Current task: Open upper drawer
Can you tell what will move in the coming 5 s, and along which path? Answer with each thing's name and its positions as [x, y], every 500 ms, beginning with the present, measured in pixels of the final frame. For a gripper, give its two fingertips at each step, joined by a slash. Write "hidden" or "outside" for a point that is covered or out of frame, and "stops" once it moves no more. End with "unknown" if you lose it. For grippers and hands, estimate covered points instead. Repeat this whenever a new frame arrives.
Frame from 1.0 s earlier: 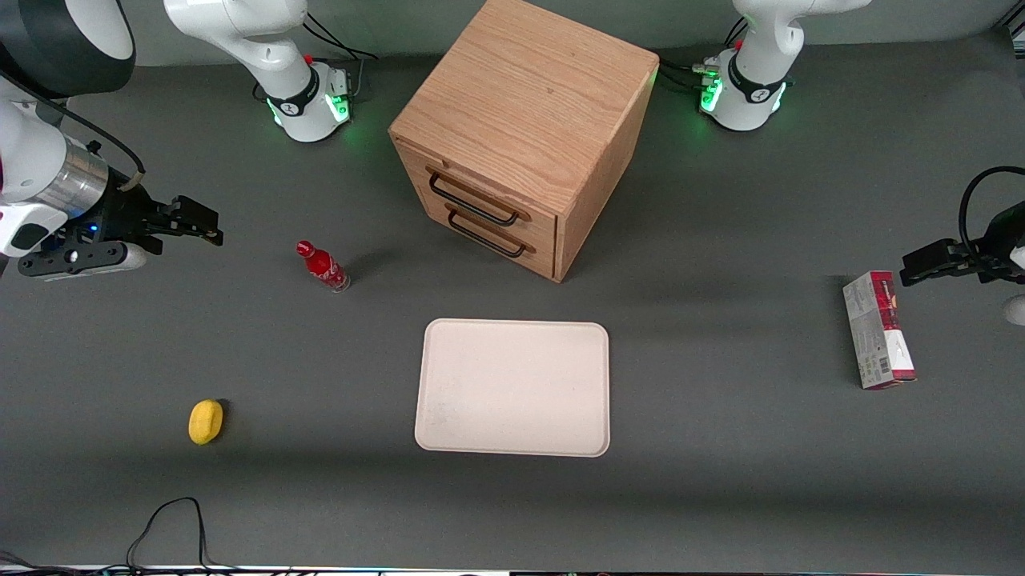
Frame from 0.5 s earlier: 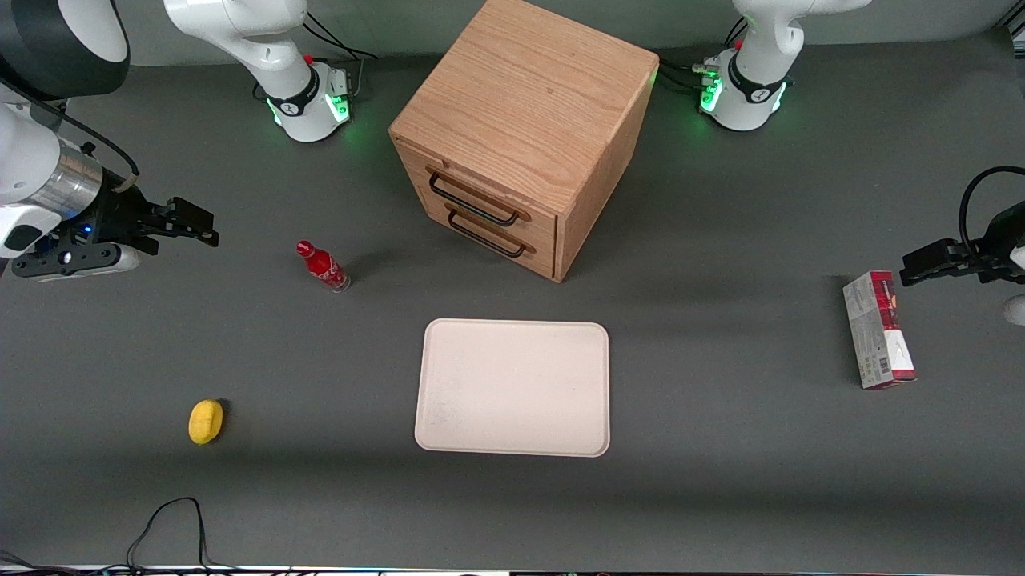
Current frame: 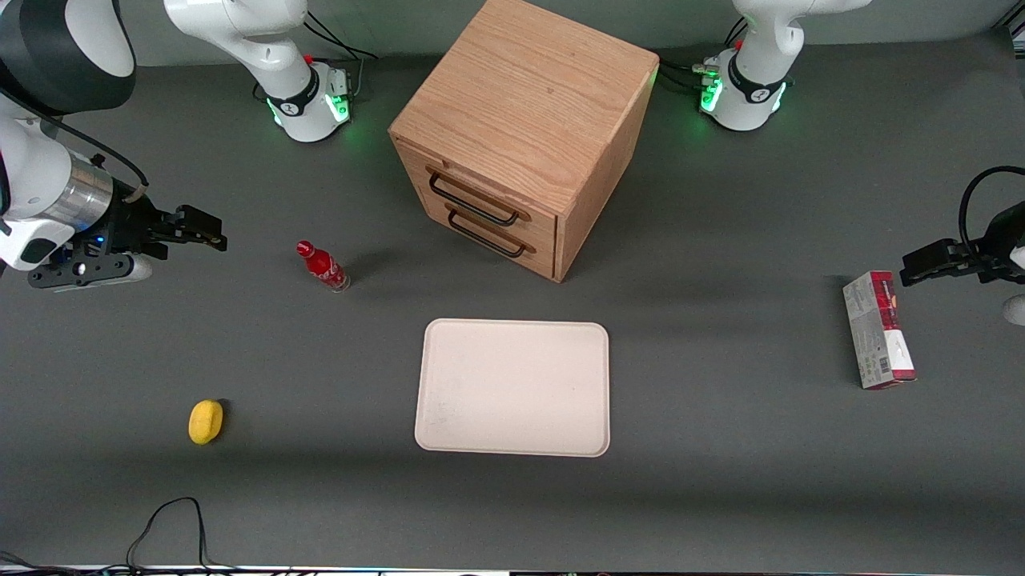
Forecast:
wooden upper drawer with black handle: [508, 138] [508, 138] [508, 138] [508, 138] [508, 138] [508, 138] [508, 138] [508, 138] [505, 143] [496, 157] [484, 176]
gripper: [169, 254]/[224, 245] [214, 257]/[268, 241] [313, 261]/[363, 235] [390, 249]/[427, 208] [430, 245]/[461, 203] [440, 243]/[470, 201] [443, 246]/[473, 204] [446, 245]/[474, 204] [443, 249]/[471, 208] [427, 266]/[456, 225] [415, 287]/[446, 248]

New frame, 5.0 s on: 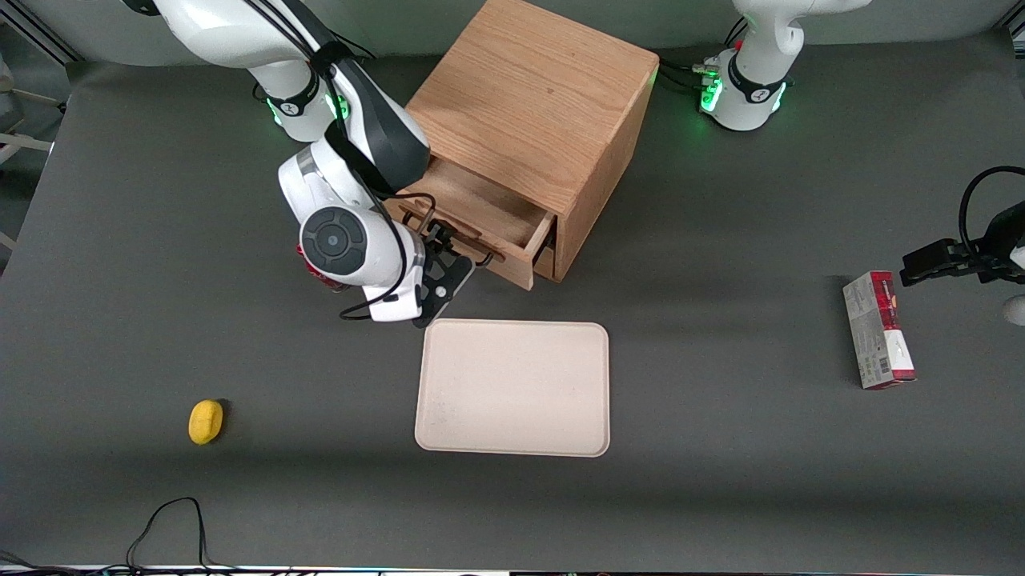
wooden upper drawer with black handle: [485, 174] [472, 195] [463, 211] [456, 224] [448, 237] [440, 250] stops
gripper: [416, 285]/[447, 246] [402, 309]/[433, 270] [385, 325]/[418, 287] [370, 335]/[405, 298] [365, 349]/[400, 312] [353, 367]/[390, 331] [346, 372]/[383, 337] [316, 372]/[355, 337] [220, 318]/[269, 287] [162, 262]/[216, 246] [147, 238]/[202, 224]

